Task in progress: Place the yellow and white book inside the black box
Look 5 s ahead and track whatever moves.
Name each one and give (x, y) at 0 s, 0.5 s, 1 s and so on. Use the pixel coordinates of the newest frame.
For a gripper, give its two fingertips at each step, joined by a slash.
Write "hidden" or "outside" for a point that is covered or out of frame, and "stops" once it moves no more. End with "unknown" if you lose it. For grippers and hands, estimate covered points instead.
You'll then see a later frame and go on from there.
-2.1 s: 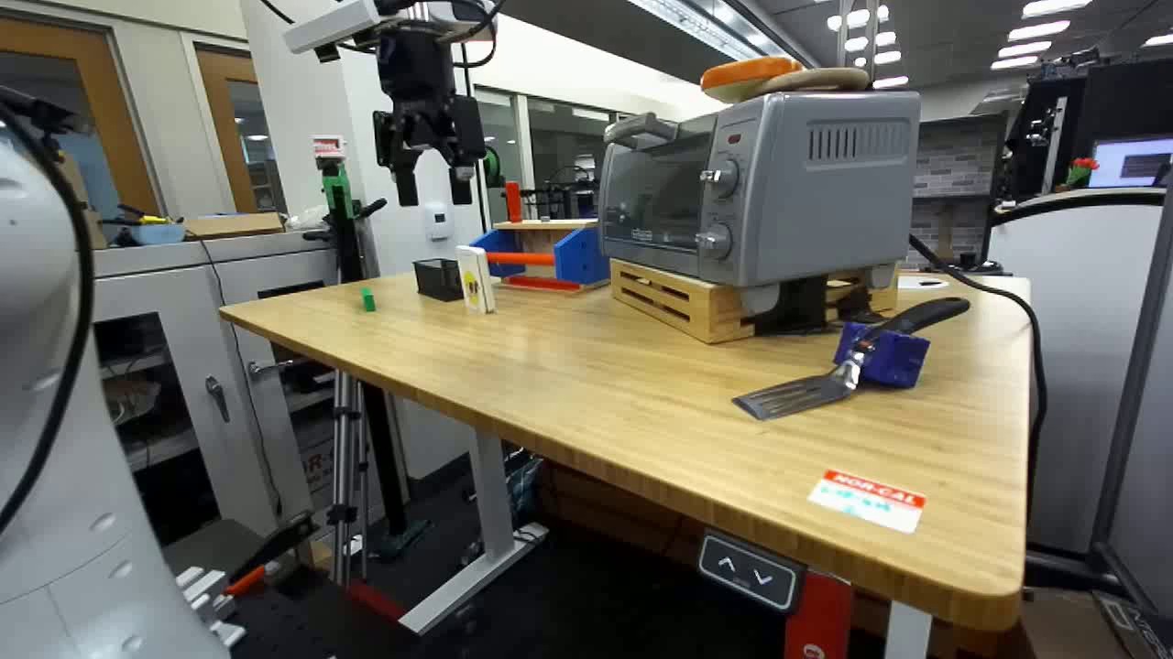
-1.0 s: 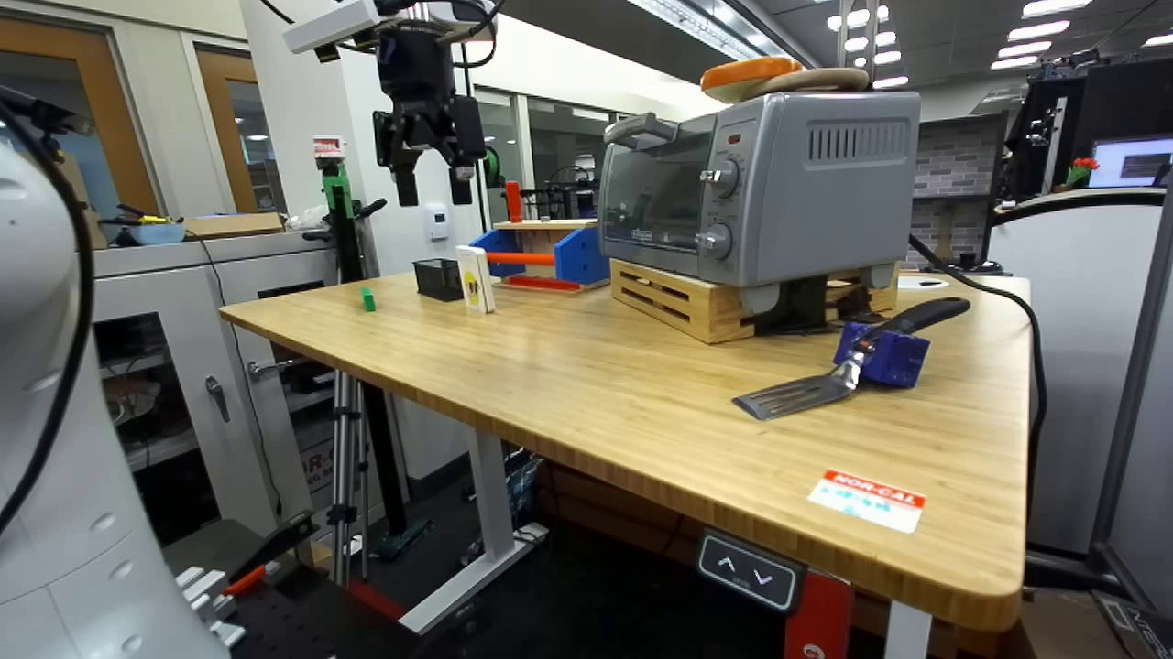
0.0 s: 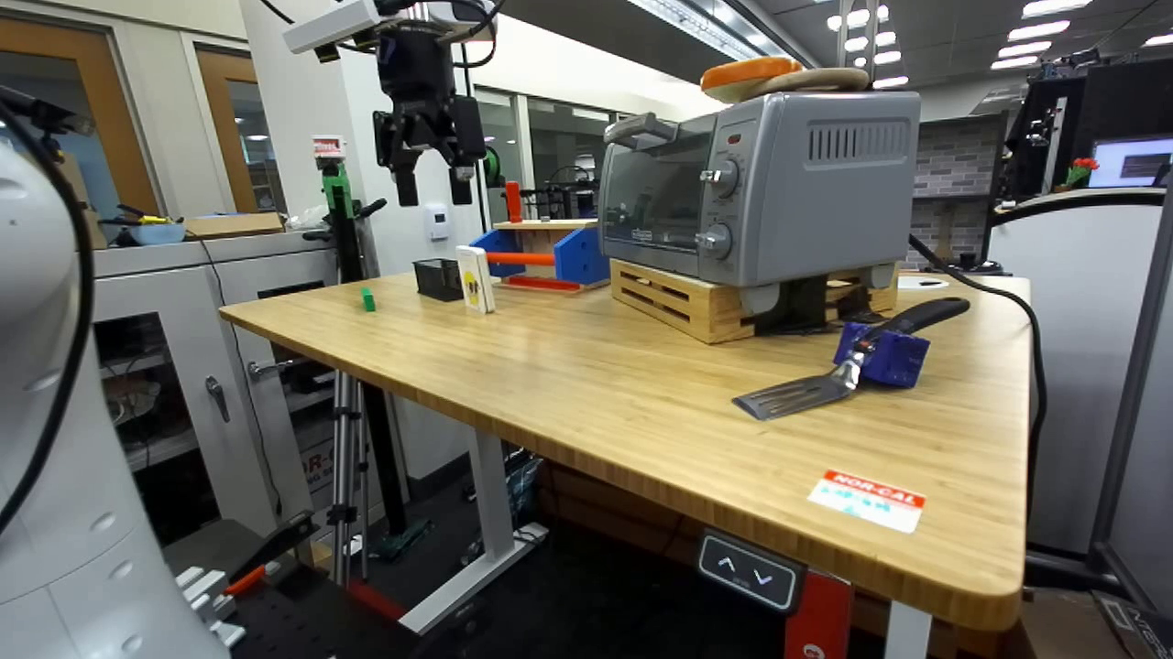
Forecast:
gripper: (463, 204)/(412, 207) (462, 206)/(412, 208) (463, 212)/(413, 215) (482, 214)/(425, 223) (479, 202)/(417, 208) (463, 195)/(398, 196) (455, 203)/(394, 203) (450, 204)/(392, 204) (492, 188)/(436, 192) (504, 182)/(450, 187) (501, 183)/(446, 187)

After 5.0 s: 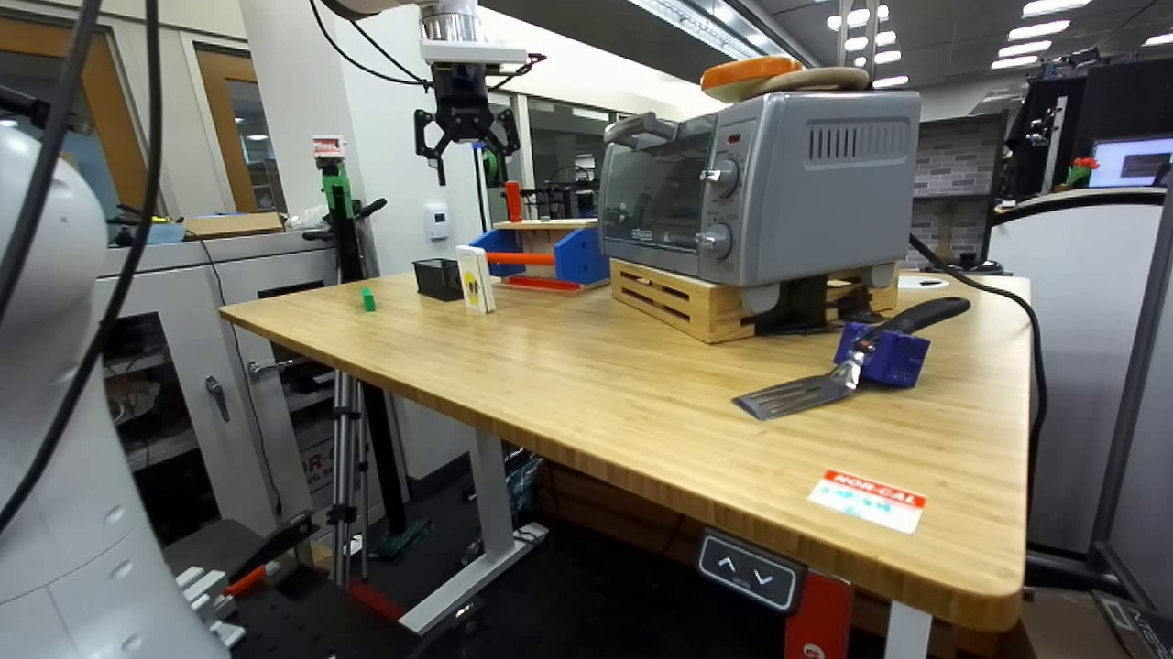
gripper: (501, 183)/(446, 187) (486, 197)/(435, 197) (483, 209)/(432, 207) (484, 238)/(432, 235) (486, 243)/(433, 239) (488, 250)/(436, 246) (488, 258)/(436, 253) (490, 260)/(437, 256) (489, 262)/(436, 257) (487, 264)/(434, 260) (479, 269)/(443, 266)

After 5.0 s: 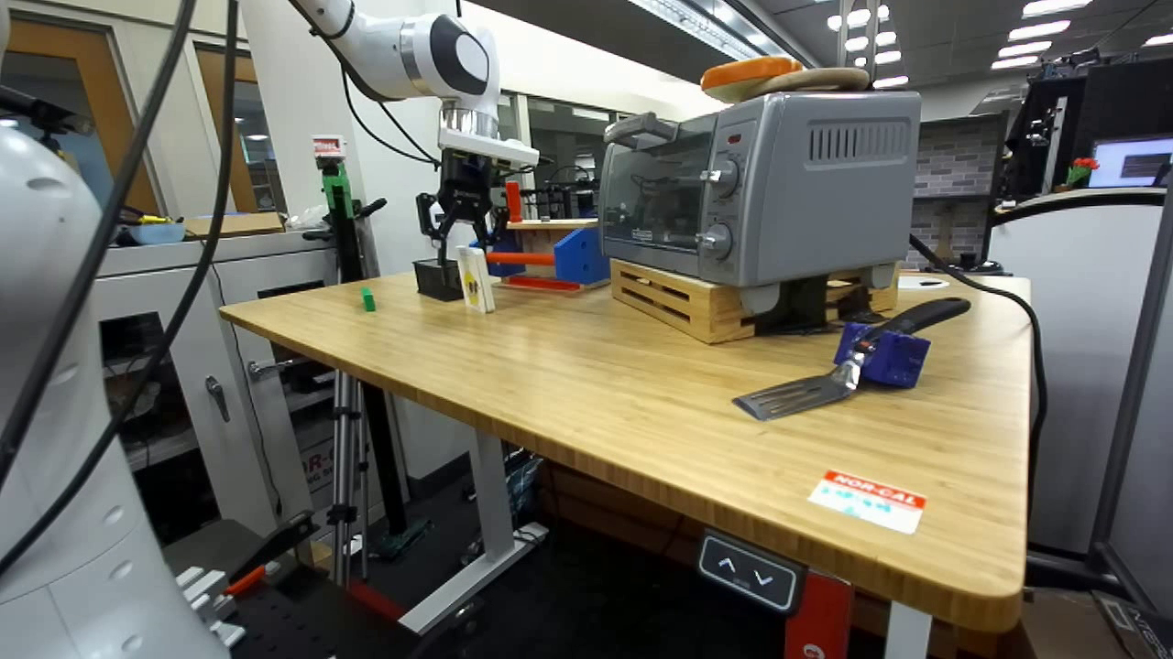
yellow and white book: (475, 280) (461, 282) (469, 267) (475, 250) (476, 236) (470, 229) (460, 225) (451, 221) (412, 227) (403, 228) (413, 226)
gripper: (479, 269)/(443, 266) (466, 270)/(458, 270) (470, 263)/(462, 263) (485, 229)/(477, 229) (480, 221)/(472, 222) (482, 216)/(474, 217) (471, 213)/(463, 215) (460, 210)/(453, 211) (424, 218)/(417, 220) (385, 224)/(379, 225) (424, 207)/(418, 209)

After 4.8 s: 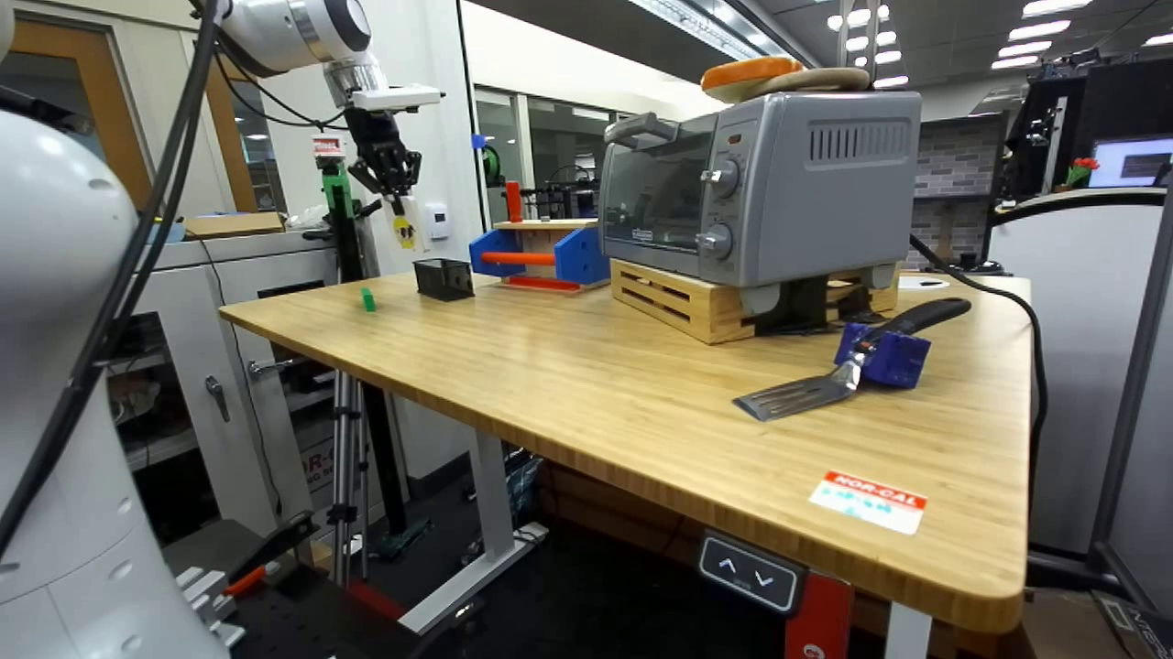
yellow and white book: (405, 227) (425, 225) (439, 228) (440, 237) (438, 244) (438, 249) (437, 255) (435, 259) (430, 262) stops
gripper: (407, 213)/(401, 214) (434, 207)/(428, 209) (443, 217)/(437, 218) (442, 224)/(436, 226) (441, 230)/(434, 231) (442, 236)/(435, 237) (441, 238)/(435, 239) (435, 246)/(429, 248) (427, 251)/(421, 252) (447, 247)/(421, 251) (463, 227)/(421, 233)

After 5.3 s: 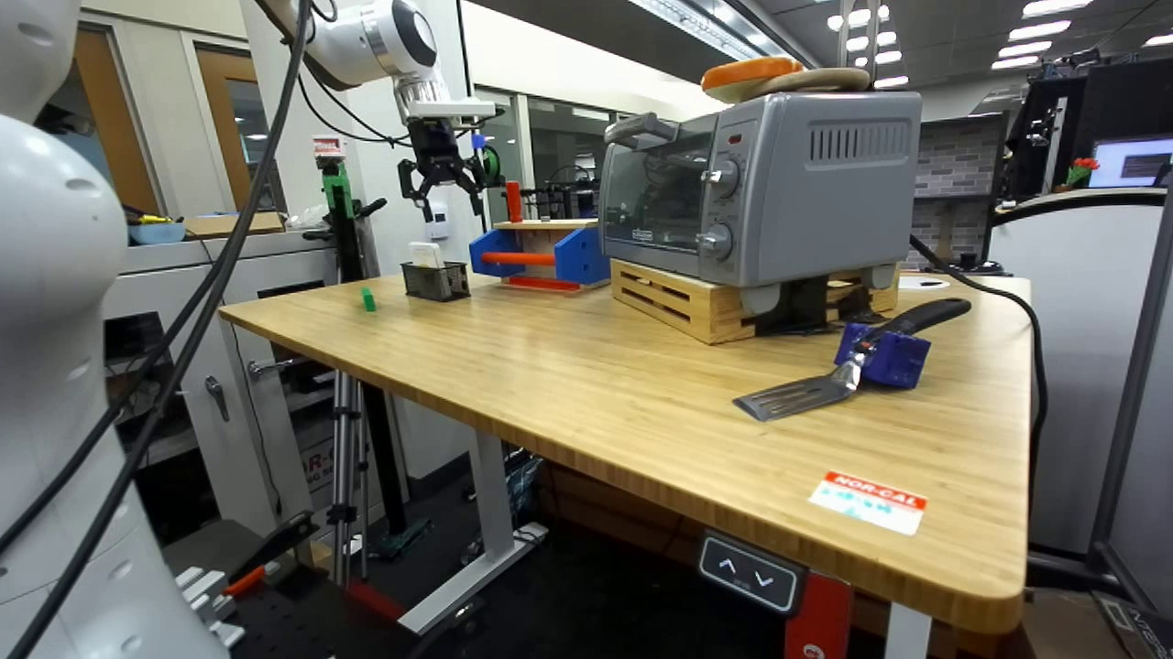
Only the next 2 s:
gripper: (476, 216)/(432, 222) (515, 210)/(464, 215) (514, 204)/(459, 208) (517, 198)/(461, 203) (501, 206)/(444, 207)

